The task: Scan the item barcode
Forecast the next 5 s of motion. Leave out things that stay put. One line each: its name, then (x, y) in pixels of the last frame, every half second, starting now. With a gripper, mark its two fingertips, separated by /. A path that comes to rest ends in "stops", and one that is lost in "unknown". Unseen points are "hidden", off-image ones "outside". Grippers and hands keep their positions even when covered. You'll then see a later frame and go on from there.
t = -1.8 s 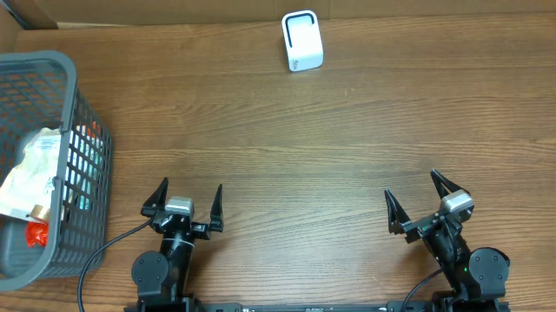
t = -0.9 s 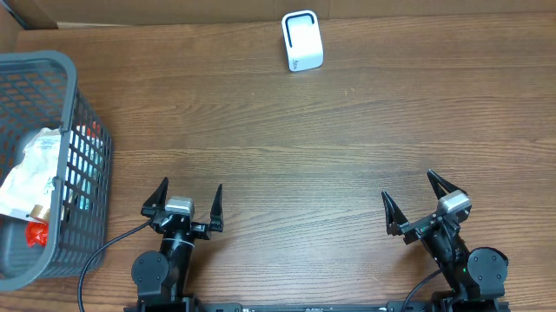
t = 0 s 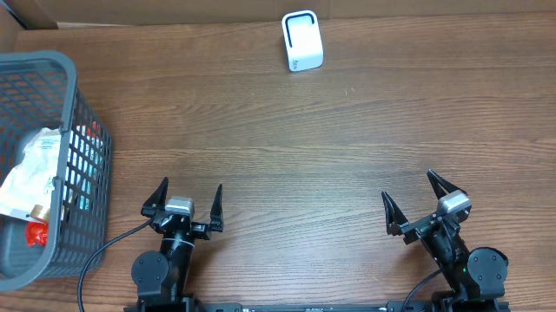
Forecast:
robot's left gripper: (169, 180)/(216, 186) (169, 180)/(216, 186) (171, 178)/(216, 183) (144, 135)/(196, 135) (113, 84)/(172, 78) outside outside/(7, 157) (30, 174)/(66, 146) (46, 192)/(82, 168) (72, 181)/(78, 177) (74, 202)/(91, 187)
robot's right gripper: (384, 193)/(425, 173) (384, 192)/(425, 173) (378, 195)/(416, 177) (394, 171)/(438, 155) (392, 149)/(436, 138) (389, 150)/(431, 143) (385, 148)/(427, 144) (382, 146)/(423, 143) stops

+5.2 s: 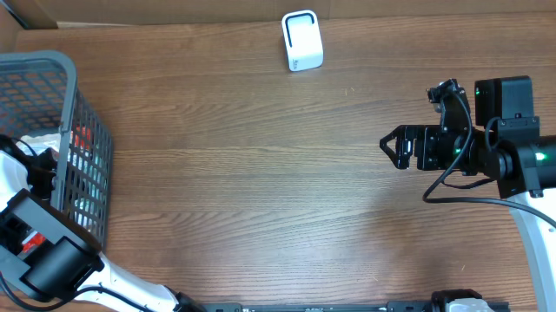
white tube with gold cap: hidden (39, 160) (119, 156) (199, 152) (279, 147) (276, 159) (273, 171) stops
robot's left gripper: (86, 196)/(86, 196) (45, 163)/(45, 163) (24, 71)/(24, 71) (255, 98)/(255, 98) (281, 146)/(281, 146) (262, 168)/(297, 156) (174, 94)/(217, 75) outside/(21, 123) (18, 186)/(56, 155) (15, 170)/(61, 154) (28, 179)/(73, 165)

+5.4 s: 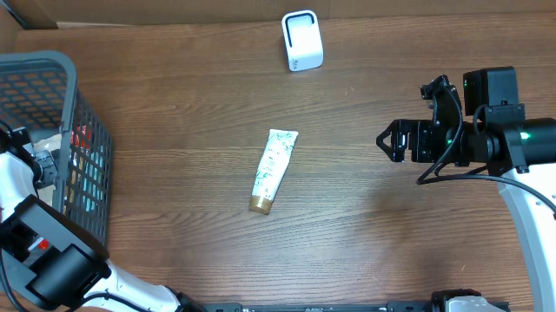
cream-coloured plastic pouch: (39, 180) (41, 177) (29, 160) (55, 132) (168, 116) (223, 138) (229, 166) stops
robot's left gripper: (14, 190)/(59, 173) (40, 181)/(40, 181) (23, 160)/(23, 160) outside (128, 77)/(128, 77) (240, 138)/(240, 138) (243, 153)/(266, 150) (179, 52)/(233, 49) outside/(20, 121) outside/(29, 144) (29, 193)/(64, 166)

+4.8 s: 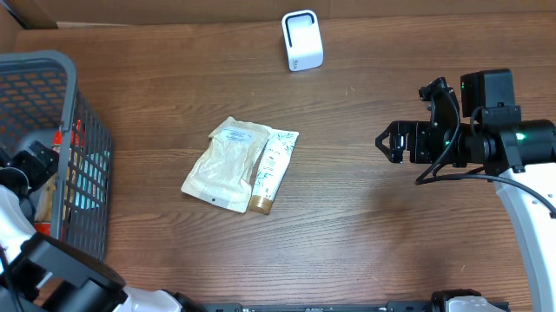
cream-coloured plastic pouch: (228, 166) (228, 166) (228, 166) (228, 166) (227, 166) (227, 166) (226, 166) (221, 165) (215, 165) stops
spaghetti pack with red ends: (55, 188) (55, 188) (56, 187) (35, 164) (41, 134) (133, 144) (226, 155) (259, 161) (255, 164) stops
teal wipes packet: (89, 179) (89, 179) (89, 178) (88, 173) (87, 166) stops
robot's left gripper: (20, 188)/(52, 156) (41, 202)/(76, 177) (56, 190)/(58, 188) (38, 174)/(38, 173) outside (117, 43)/(117, 43) (260, 125)/(261, 125) (254, 160)/(270, 158) (241, 118)/(277, 116) (7, 148)/(51, 105) (15, 200)/(39, 158)

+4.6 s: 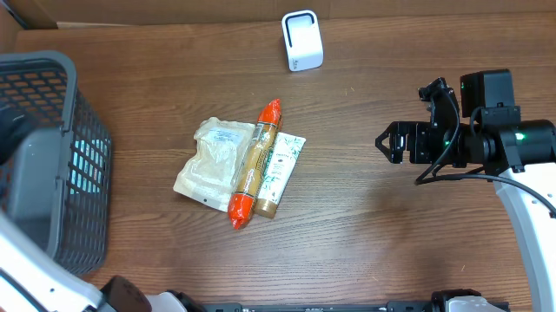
teal wipes packet: (87, 166) (87, 166) (87, 165) (85, 164) (73, 174) (63, 185) (63, 185) (63, 185) (63, 185) (64, 184) (69, 180)
robot's left gripper: outside/(14, 123) (28, 199)/(52, 161) (70, 188)/(96, 164) (86, 177)/(86, 177) (34, 136)/(34, 136) outside/(2, 92) (16, 198)/(38, 162) (37, 204)/(65, 176) (33, 195)/(65, 175) (45, 194)/(70, 178) (65, 181)/(65, 181)

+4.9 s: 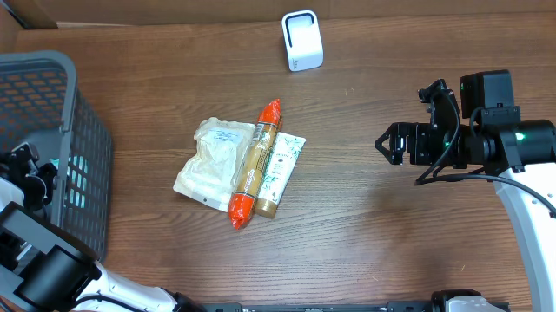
teal wipes packet: (68, 181) (74, 178) (80, 174) (81, 174) (81, 174) (81, 174) (85, 172) (88, 170) (61, 155) (24, 117) (96, 98)
robot's left gripper: (64, 183)/(65, 182) (69, 177)/(69, 177) outside (22, 163)/(53, 134) (60, 186)/(92, 167) (63, 179)/(89, 166) (80, 170)/(85, 167) (88, 162)/(88, 162) (73, 164)/(73, 164) outside (99, 90)/(99, 89)

